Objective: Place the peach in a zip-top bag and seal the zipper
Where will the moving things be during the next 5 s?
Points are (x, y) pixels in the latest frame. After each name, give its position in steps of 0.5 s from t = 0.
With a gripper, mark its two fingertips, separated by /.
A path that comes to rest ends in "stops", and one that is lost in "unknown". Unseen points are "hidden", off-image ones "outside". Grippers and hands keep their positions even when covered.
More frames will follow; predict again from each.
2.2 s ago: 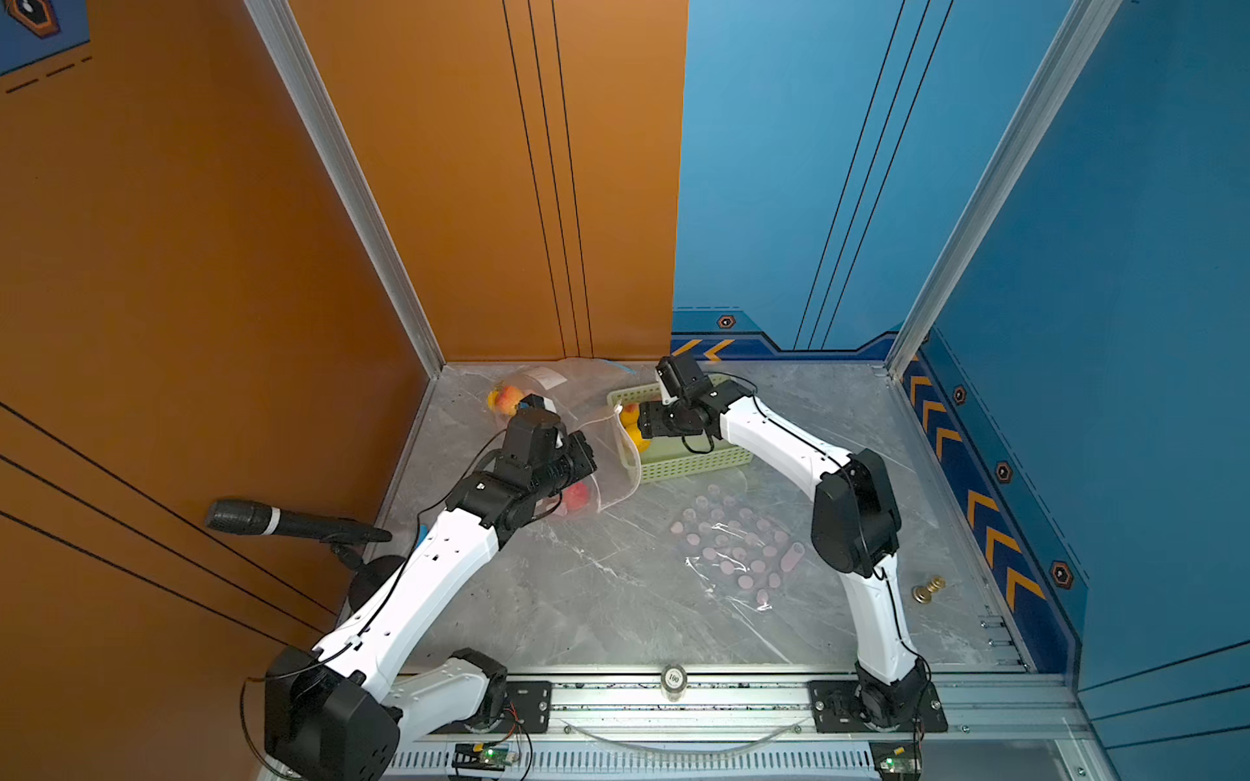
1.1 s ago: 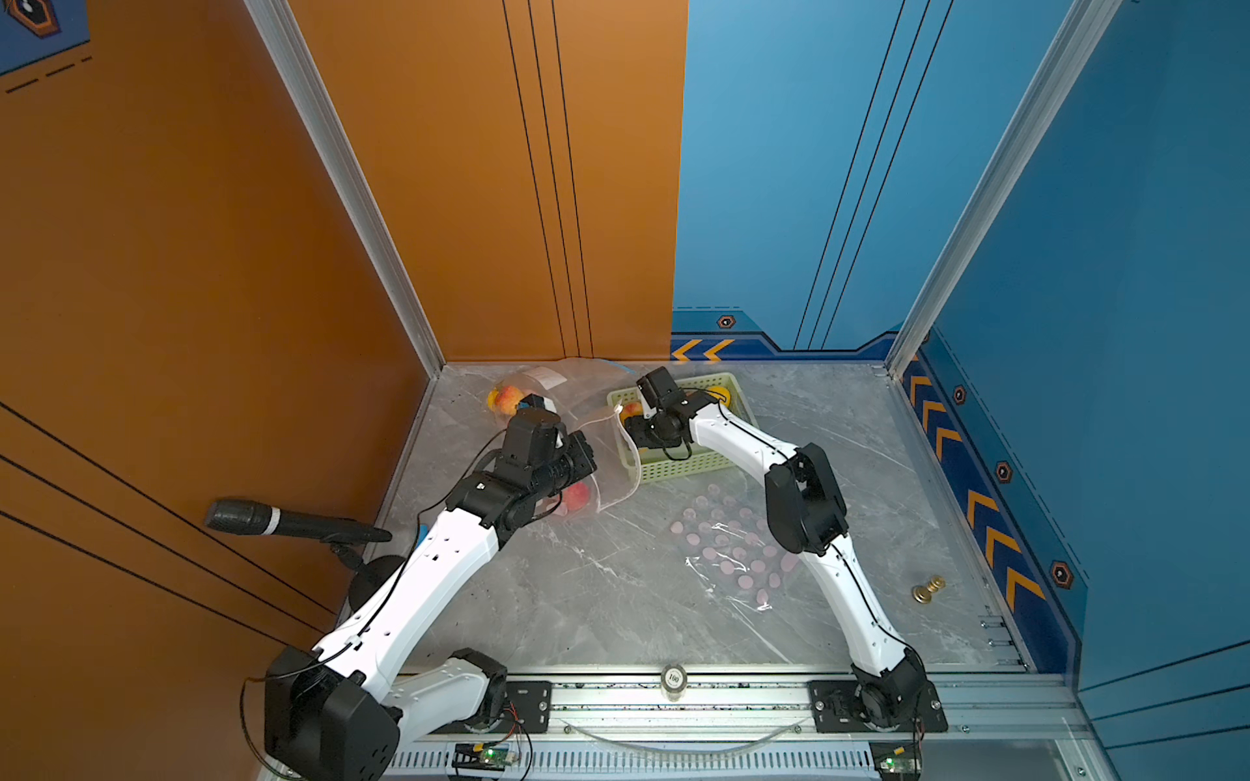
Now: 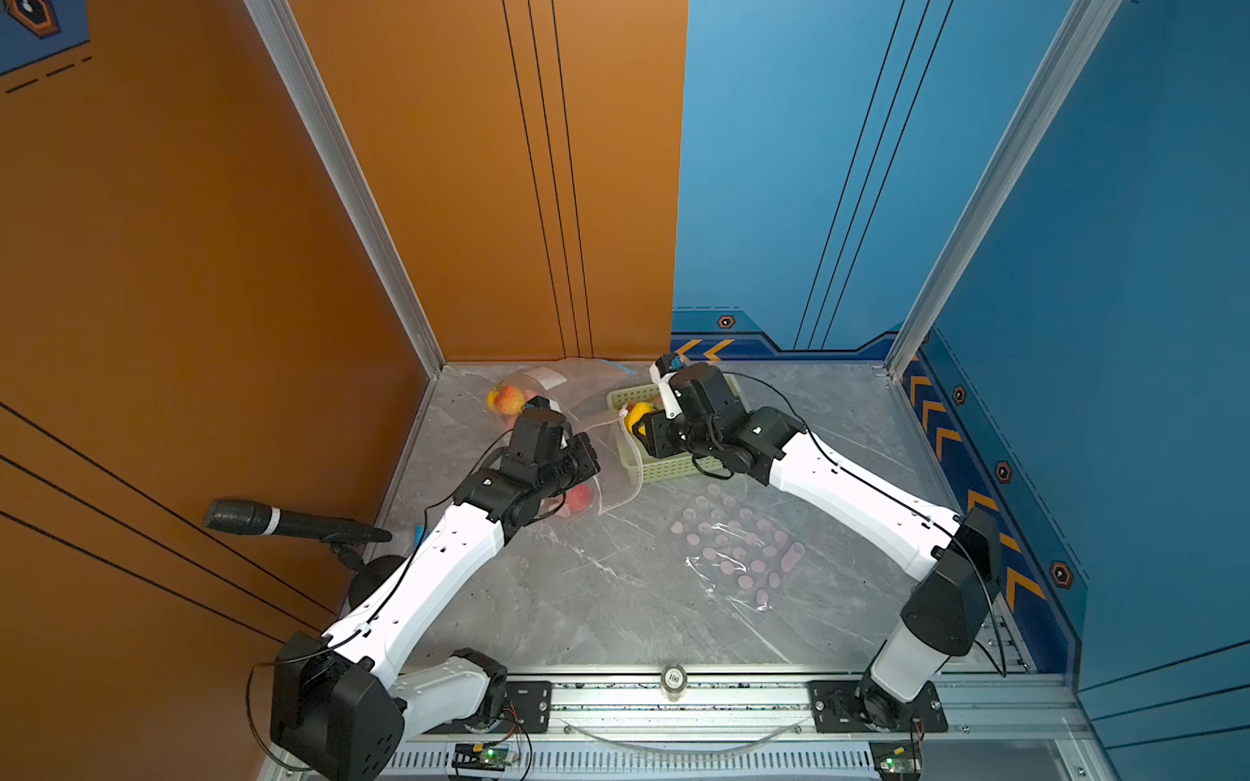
yellow peach: (643, 420) (614, 439) (601, 444) (598, 478) (600, 474) (597, 473) (593, 475) (588, 478) (607, 476) stops
robot's left gripper: (594, 453)/(594, 453) (594, 453)/(595, 453) (593, 451)/(594, 451) (593, 449)/(594, 448) (594, 445)/(595, 445) (594, 444)/(595, 444) (584, 414)/(585, 414) (580, 427)/(584, 424) (529, 455)/(558, 436) (464, 429)/(517, 418) (523, 411)/(563, 434)
robot's right gripper: (638, 428)/(660, 423) (608, 457)/(630, 449) (594, 445)/(624, 433) (601, 449)/(634, 436) (632, 457)/(657, 453) (624, 464)/(637, 465) (613, 407)/(614, 407) (615, 420)/(616, 420) (619, 435)/(620, 435) stops

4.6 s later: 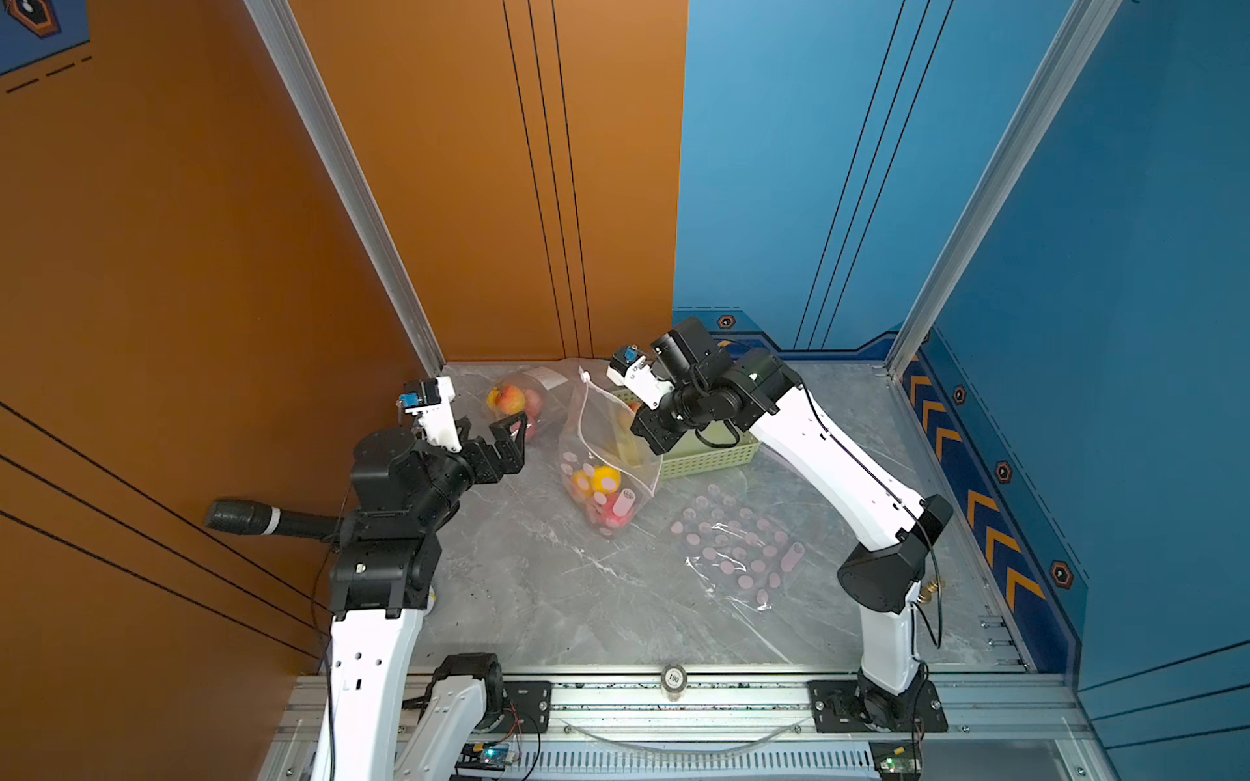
pink-dotted zip-top bag: (607, 455) (613, 467) (609, 482) (607, 482) (607, 482) (607, 483) (606, 484) (605, 485) (596, 491) (590, 499) (589, 502)
yellow peach: (605, 480) (609, 478) (600, 504) (602, 506) (602, 508) (601, 507) (599, 507) (603, 510) (586, 515) stops
robot's left gripper: (471, 422)/(524, 416) (531, 412)/(568, 438) (563, 430)/(579, 454) (569, 451)/(570, 452) (567, 451)/(568, 452) (568, 453)/(569, 454) (569, 454)/(569, 454) (560, 456)/(561, 456) (549, 448)/(550, 449) (552, 449)/(553, 450) (559, 452)/(559, 453)
robot's right gripper: (634, 431)/(635, 430) (623, 438)/(624, 437) (622, 446)/(622, 445) (630, 452)/(638, 432) (673, 476)/(689, 432) (689, 482)/(705, 449) (671, 478)/(685, 453) (665, 452)/(665, 451) (692, 448)/(694, 443) (654, 468)/(669, 433) (573, 463)/(583, 436)

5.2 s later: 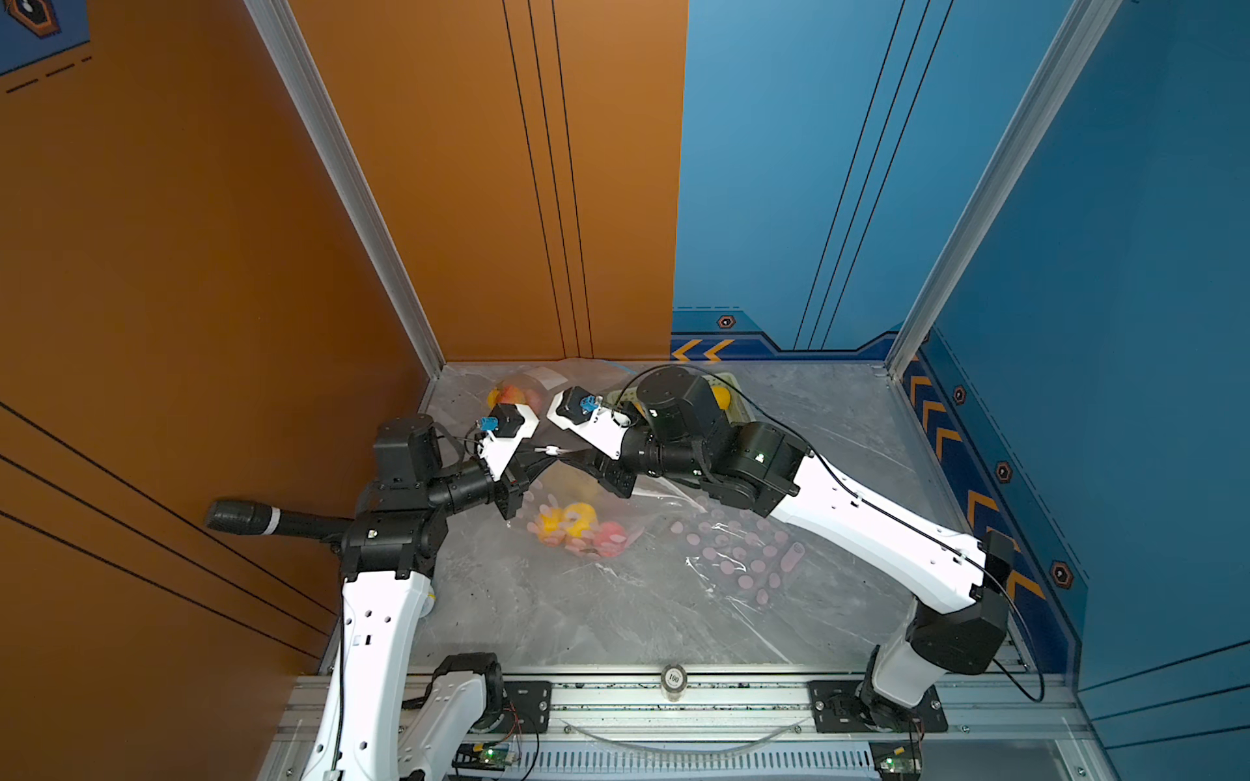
robot's left gripper: (560, 453)/(560, 454) (560, 453)/(560, 454) (560, 453)/(560, 454) (559, 454)/(560, 454) (561, 458)/(562, 459) (560, 460)/(561, 461) (560, 459)/(570, 478) (561, 449)/(574, 471) (564, 446)/(571, 457) (562, 450)/(562, 451) (550, 443)/(551, 444)
robot's right gripper: (560, 458)/(568, 437) (543, 451)/(549, 436) (544, 455)/(548, 445) (549, 453)/(551, 448) (569, 452)/(571, 447) (580, 459)/(582, 454) (592, 453)/(594, 448) (591, 459)/(593, 454) (590, 461)/(592, 456) (590, 461)/(592, 456) (613, 462)/(614, 457)

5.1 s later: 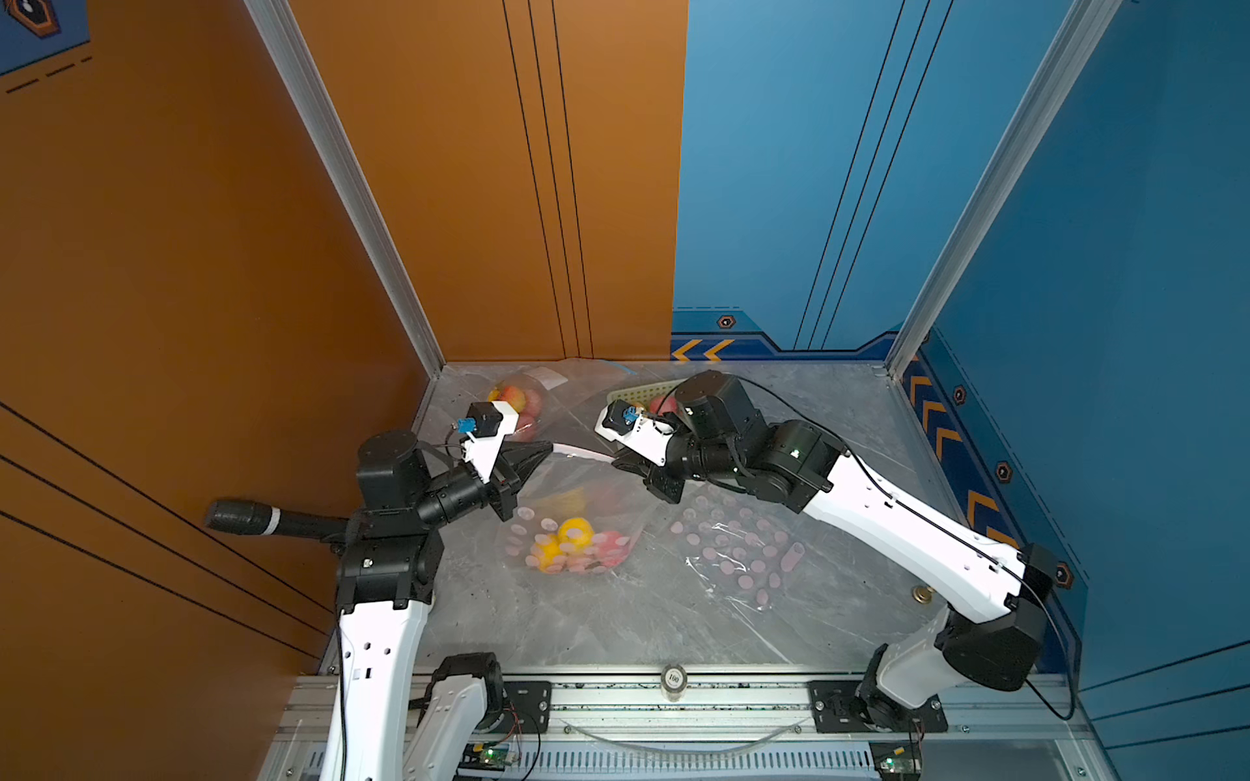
pink-dotted zip-top bag: (580, 508) (580, 506) (580, 504) (576, 499) (568, 486) (545, 457) (529, 404) (519, 416) (517, 424) (510, 428) (502, 428)
yellow peach: (574, 533) (574, 533) (574, 533) (574, 531) (568, 521) (549, 500) (535, 441) (531, 447) (530, 454) (529, 458) (529, 466)
robot's left gripper: (549, 445)/(550, 446) (542, 442)/(543, 443) (531, 437)/(532, 438) (522, 433)/(523, 433) (505, 412)/(507, 413) (499, 376)/(500, 376) (491, 333)/(492, 333) (449, 327)/(487, 320) (463, 341)/(508, 336) (517, 377)/(566, 378) (518, 410)/(565, 405)
robot's right gripper: (616, 463)/(618, 458) (641, 462)/(643, 458) (662, 461)/(664, 457) (671, 461)/(673, 458) (644, 445)/(665, 418) (696, 391)/(734, 370) (717, 395)/(760, 378) (773, 398)/(819, 399) (833, 453)/(867, 470) (828, 519)/(856, 540) (806, 510)/(826, 527)

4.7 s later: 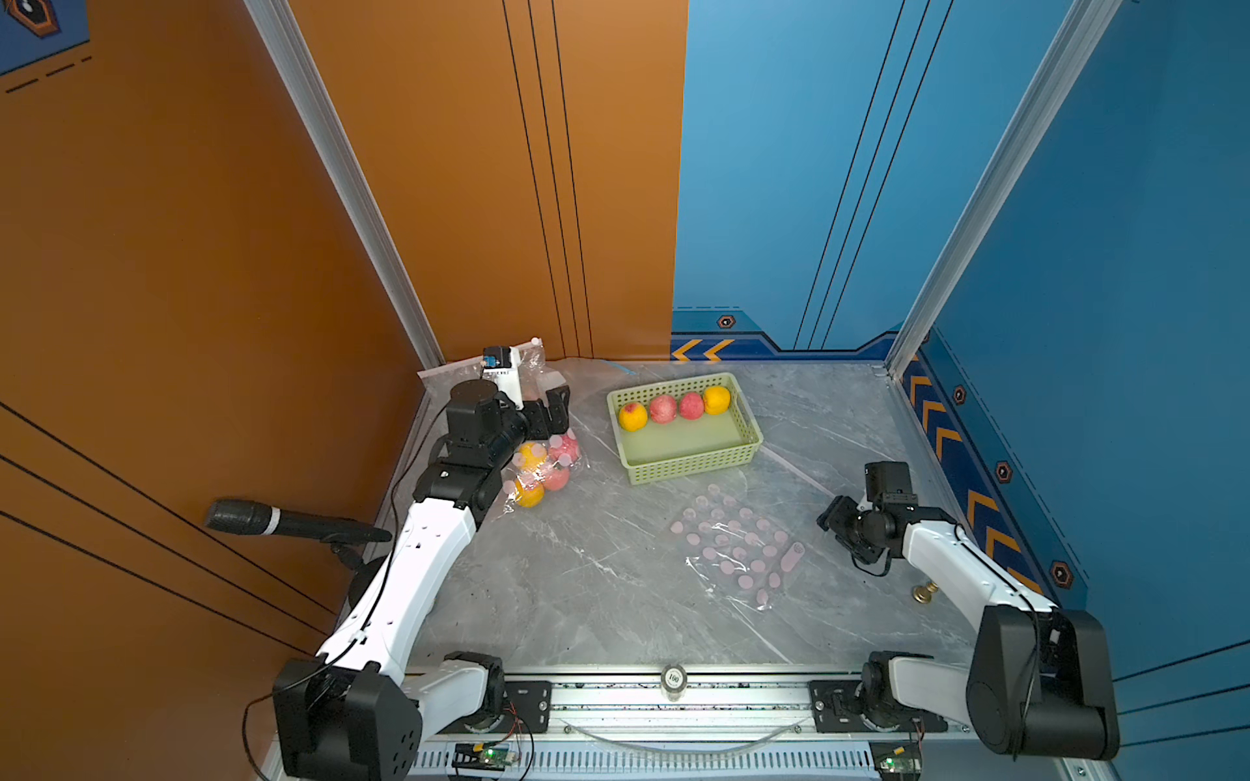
pink-dotted zip-top bag: (754, 529) (752, 527) (776, 492) (810, 439) (775, 445) (739, 450) (712, 456) (720, 459) (714, 461) (687, 459) (616, 451)
robot's left gripper: (518, 391)/(567, 390) (520, 411)/(566, 405) (520, 414)/(565, 403) (515, 402)/(560, 392) (540, 391)/(578, 395) (581, 410)/(615, 435) (623, 436)/(652, 488) (667, 457)/(702, 512) (677, 452)/(681, 457) (637, 446)/(638, 447) (551, 443)/(553, 443)
robot's right gripper: (819, 520)/(844, 542) (802, 511)/(815, 523) (847, 484)/(847, 484) (828, 423)/(829, 423) (770, 416)/(771, 415) (739, 408)/(740, 407) (730, 404)/(730, 403) (734, 398)/(735, 398) (727, 404)/(728, 403) (708, 419)/(725, 409) (700, 426)/(733, 409)

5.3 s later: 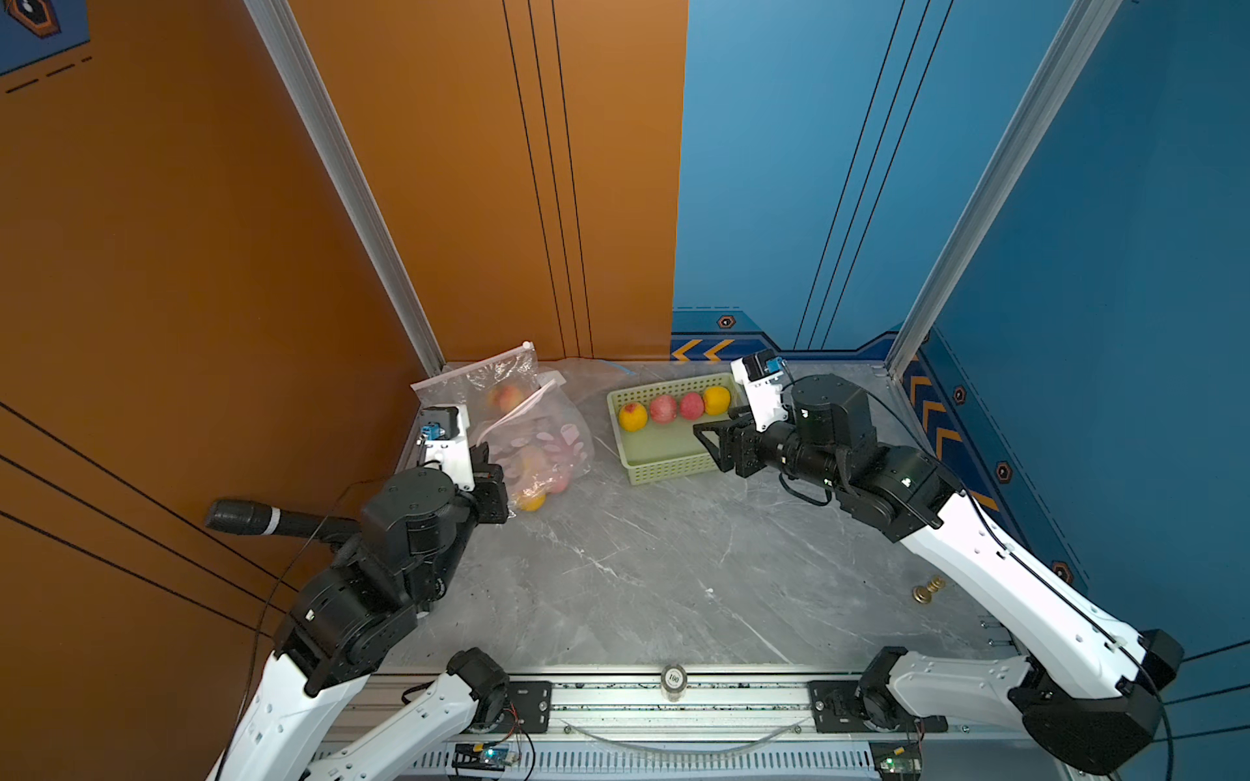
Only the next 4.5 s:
pink-dotted zip-top bag: (535, 441) (574, 470) (600, 496) (607, 496) stops
robot's left gripper: (489, 446)/(490, 446) (560, 485)/(561, 485) (629, 501)/(630, 501) (647, 498)/(648, 499) (654, 499)/(655, 499) (654, 505)/(660, 506) (644, 498)/(654, 500) (650, 507)/(659, 509) (646, 510)/(654, 512) (637, 493)/(649, 495)
robot's right gripper: (695, 429)/(727, 415) (678, 445)/(699, 442) (656, 469)/(677, 472) (645, 463)/(668, 469) (648, 463)/(662, 468) stops

